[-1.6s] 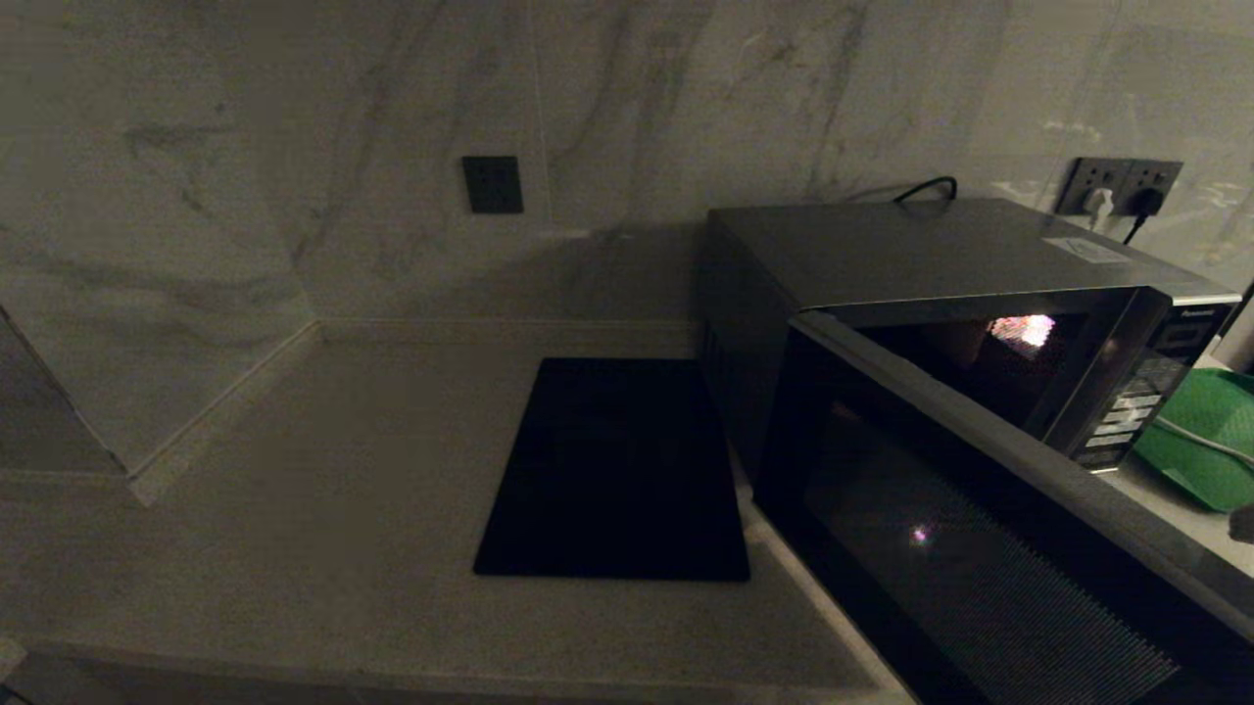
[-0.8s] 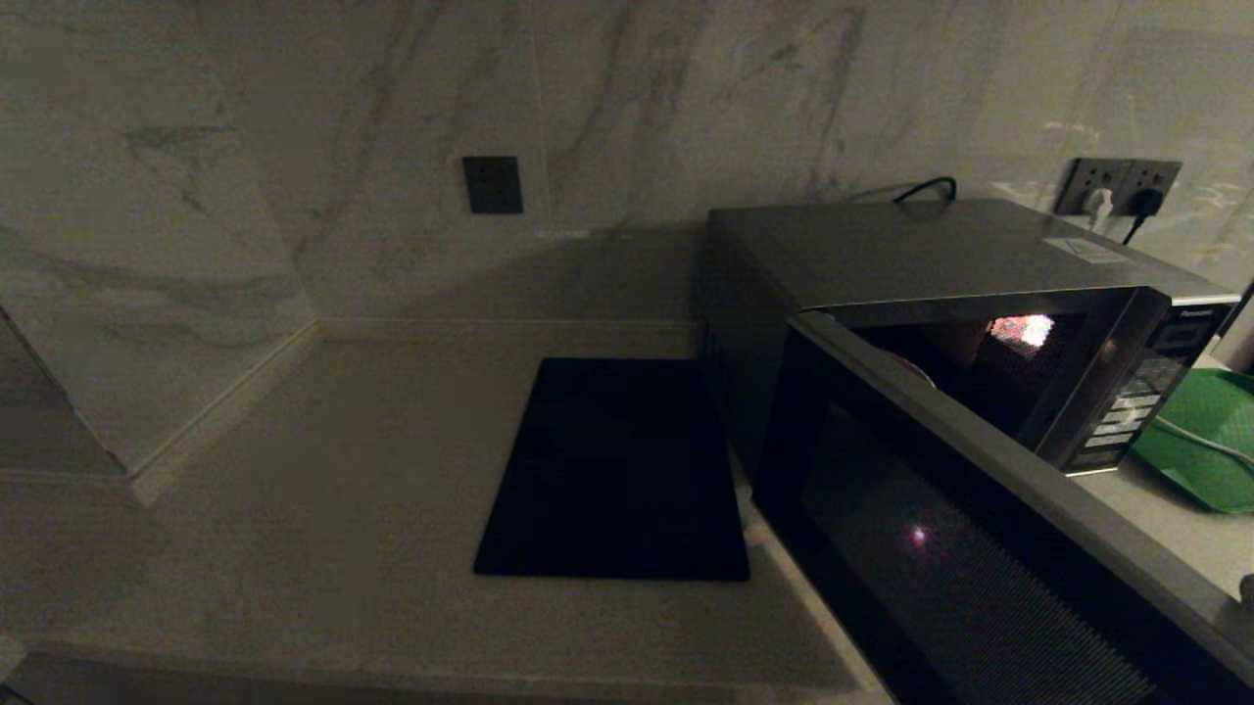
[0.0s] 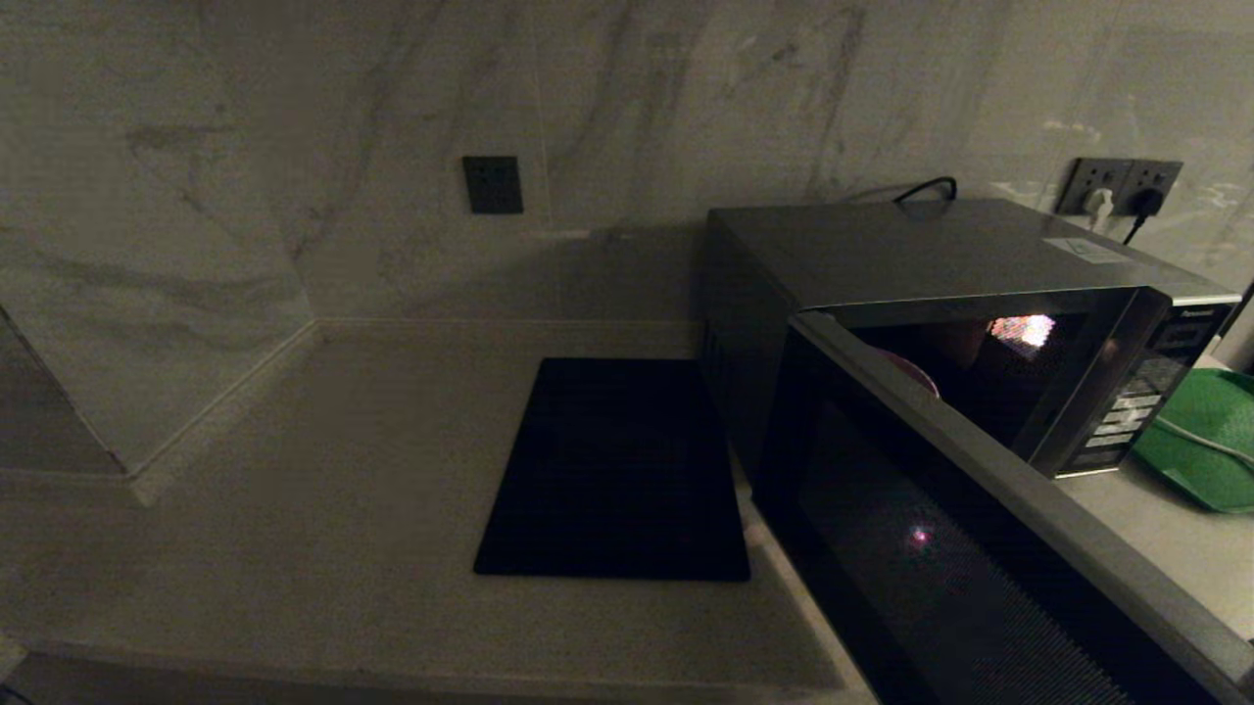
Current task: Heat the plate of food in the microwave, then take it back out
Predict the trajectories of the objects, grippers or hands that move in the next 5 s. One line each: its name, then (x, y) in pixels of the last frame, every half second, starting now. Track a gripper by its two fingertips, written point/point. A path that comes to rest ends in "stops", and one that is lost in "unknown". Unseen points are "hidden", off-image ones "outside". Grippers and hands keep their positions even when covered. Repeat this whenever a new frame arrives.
microwave door: (972, 554) (934, 553) (896, 552) (907, 554) stops
robot's right gripper: (1245, 654)/(1249, 654) outside outside (1222, 543)/(1226, 544) (1177, 534)/(1181, 535) (1097, 457)/(1100, 459) (1038, 409)/(1043, 416) (993, 404)/(1030, 457) (972, 409)/(1016, 476) (948, 397)/(994, 463) (934, 393)/(977, 457)

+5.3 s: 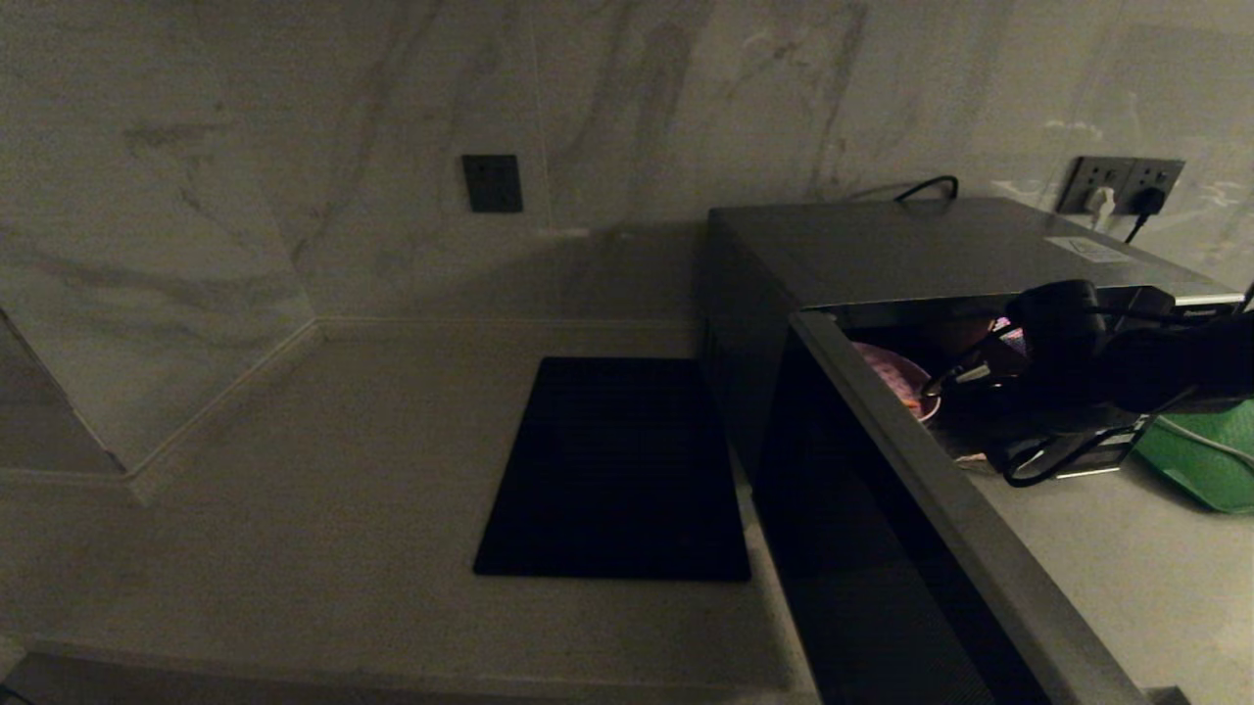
robot's right gripper: (928, 393)/(969, 456) (920, 404)/(962, 467) (916, 415)/(959, 477) (916, 427)/(962, 491) (925, 430)/(972, 494) (934, 425)/(983, 491) (938, 424)/(987, 491) (933, 420)/(981, 486) (927, 432)/(976, 496) (933, 437)/(983, 500) (933, 426)/(983, 491)

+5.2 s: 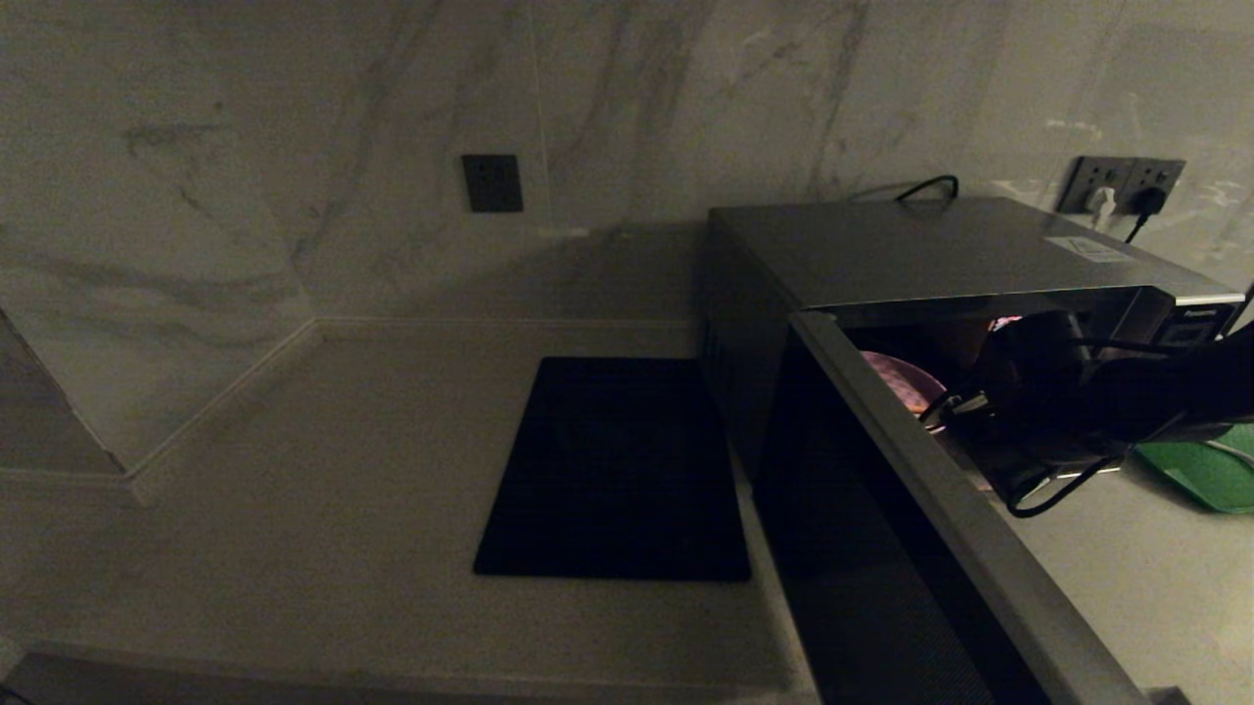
purple plate of fries: (890, 396) (890, 396) (890, 396) (890, 396) (890, 394) (891, 386) (898, 396) (917, 391) (942, 409) (1011, 446) (1120, 482)
robot's right gripper: (933, 422)/(982, 486) (927, 421)/(976, 485) (926, 421)/(975, 485) (925, 422)/(974, 486) (931, 432)/(967, 478) (948, 449)/(950, 451) (960, 435)/(962, 437) (984, 426)/(986, 428) (1020, 447)/(1022, 449) (1092, 495)/(1095, 498) (1239, 547)/(1241, 549)

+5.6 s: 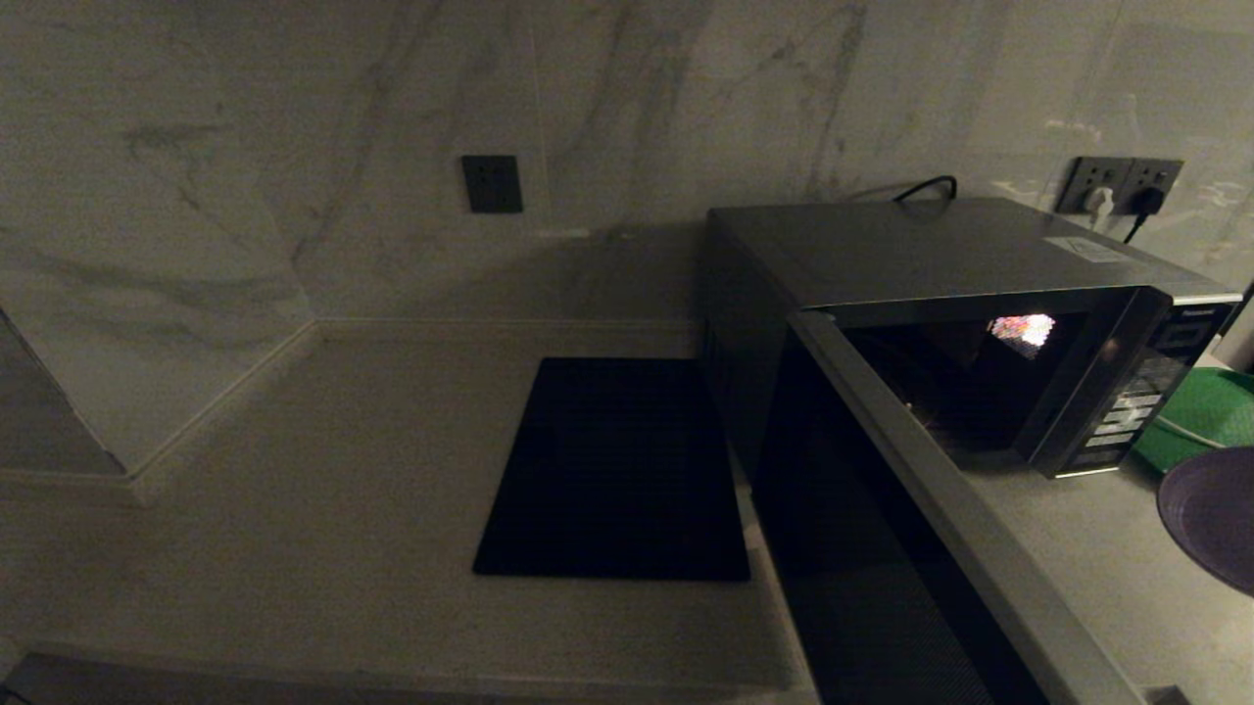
purple plate of fries: (1250, 525) (1252, 566) (1252, 587) stops
robot's right gripper: outside outside outside outside outside outside outside (980, 82)/(980, 84) outside outside outside

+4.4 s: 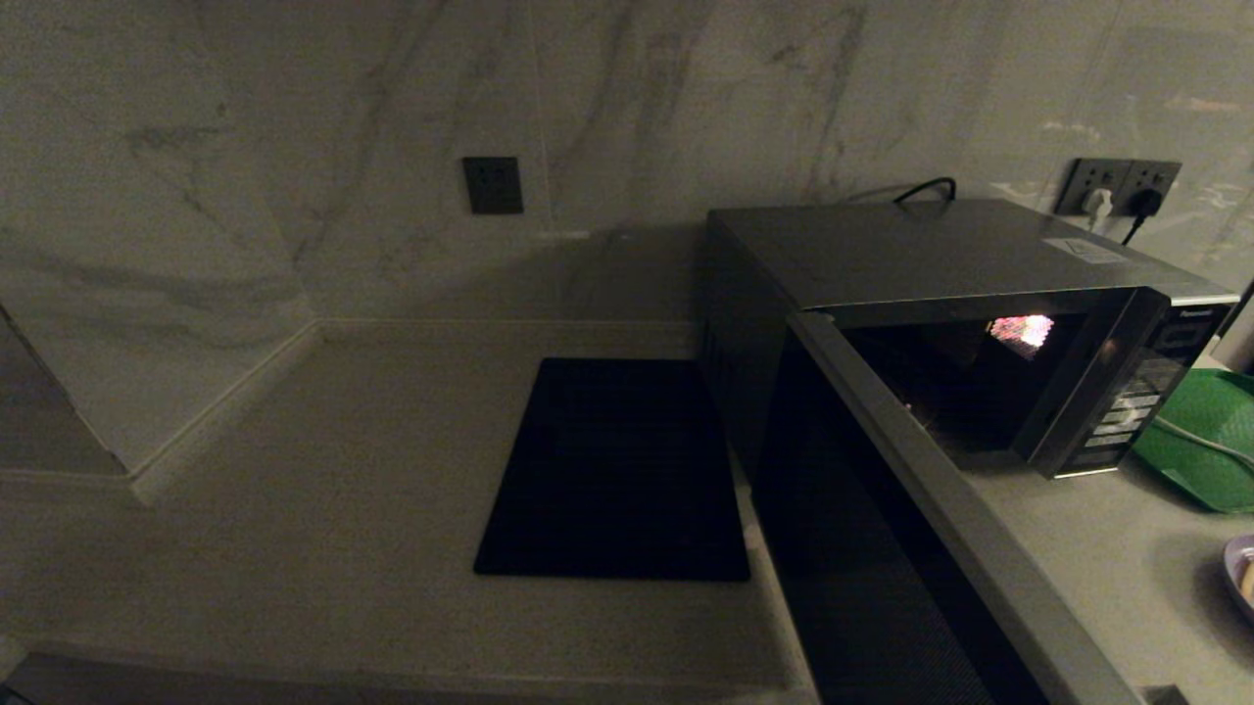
microwave door: (907, 554) (907, 554) (907, 554) (907, 554) (907, 554) (919, 554) (967, 544) (1016, 508) (1007, 461) (989, 434) (970, 414)
robot's right gripper: outside outside (1249, 625)/(1251, 624) outside outside (988, 691)/(992, 690) (1053, 474)/(1058, 475) (1180, 434)/(1185, 435) (1193, 432)/(1198, 433) (1110, 367)/(1113, 368) (1119, 343)/(1121, 345)

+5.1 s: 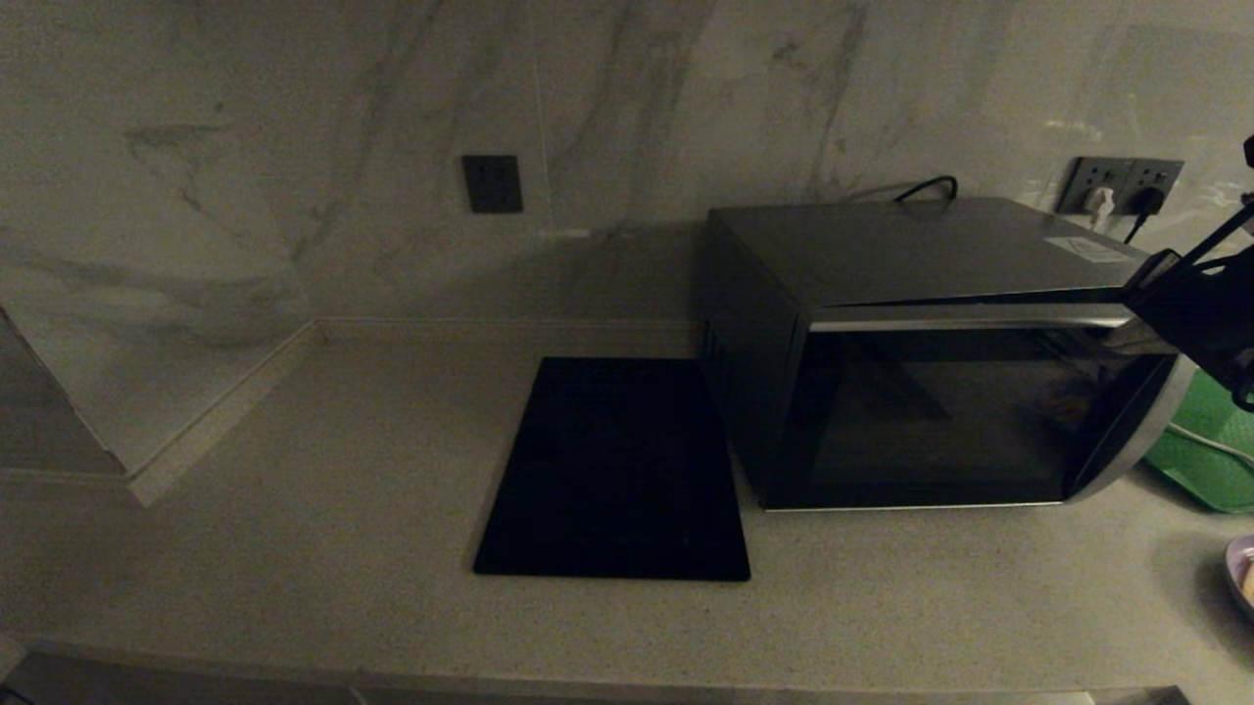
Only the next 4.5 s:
robot's right gripper: (1120, 341)/(1122, 342) (1123, 341)/(1125, 343) (1122, 331)/(1124, 333) (1113, 328)/(1115, 330) (1096, 328)/(1098, 329) (1102, 330)/(1104, 331) (1229, 353)/(1232, 355) outside outside outside

